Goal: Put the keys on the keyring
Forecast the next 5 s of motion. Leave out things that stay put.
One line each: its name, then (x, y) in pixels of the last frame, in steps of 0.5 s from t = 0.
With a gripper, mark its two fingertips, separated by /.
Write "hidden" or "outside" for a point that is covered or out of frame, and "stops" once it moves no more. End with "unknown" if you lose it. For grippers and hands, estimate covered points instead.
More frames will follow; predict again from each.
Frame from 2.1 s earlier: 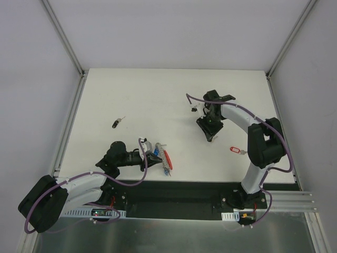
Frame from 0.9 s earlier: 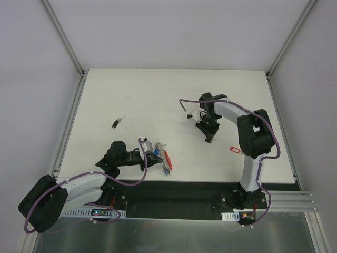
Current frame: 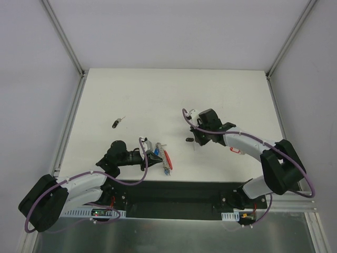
key with black tag: (191, 142) (194, 143) (197, 144) (201, 147) (200, 151) (199, 150) (199, 149) (206, 151) (210, 152) hidden hidden
robot's right gripper: (196, 140)/(196, 140) (196, 139)/(196, 139) (203, 144)/(204, 144) (205, 149)/(205, 149) (201, 154)/(204, 153) (191, 148)/(197, 146) (187, 149)/(193, 147) (195, 147)/(202, 147) (208, 148)/(217, 149) (204, 157)/(212, 157) (205, 155)/(209, 156)

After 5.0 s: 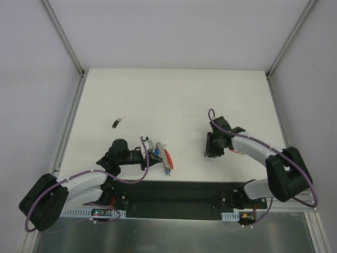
robot's right gripper: (205, 155)/(209, 155) (207, 150)/(207, 150) (207, 146)/(207, 146) (196, 147)/(197, 147) (192, 143)/(203, 142) (194, 142)/(206, 141) (190, 148)/(202, 148) (187, 157)/(198, 155) (201, 146)/(204, 143) (200, 150)/(203, 145) (198, 149)/(201, 145)

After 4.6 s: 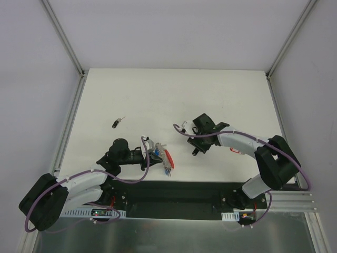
robot's right gripper: (200, 150)/(202, 145) (198, 149)/(201, 145) (197, 146)/(199, 143) (197, 146)/(198, 144) (197, 146)/(197, 146) (196, 145)/(196, 145) (184, 149)/(184, 149) (176, 152)/(176, 152) (173, 156)/(173, 156) (171, 158)/(171, 158) (170, 159)/(170, 159)

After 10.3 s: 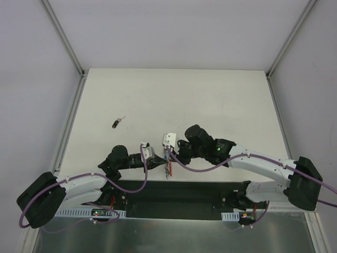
robot's left gripper: (167, 160)/(167, 160) (167, 160)/(167, 160) (167, 160)/(167, 160) (167, 160)/(167, 160) (168, 161)/(168, 161) (169, 161)/(169, 161) (169, 159)/(169, 159) (168, 157)/(168, 157) (167, 156)/(167, 156) (164, 154)/(164, 154) (160, 145)/(164, 152)

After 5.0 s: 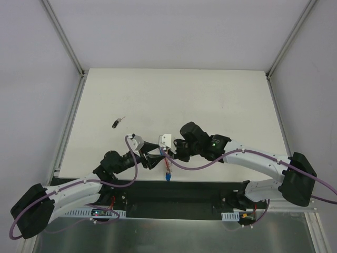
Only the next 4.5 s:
robot's left gripper: (159, 145)/(164, 152) (162, 148)/(165, 154) (169, 157)/(169, 159) (169, 156)/(169, 156) (164, 152)/(164, 152) (162, 149)/(163, 153) (165, 151)/(166, 157) (169, 153)/(169, 157) (169, 156)/(169, 156) (166, 152)/(166, 152)

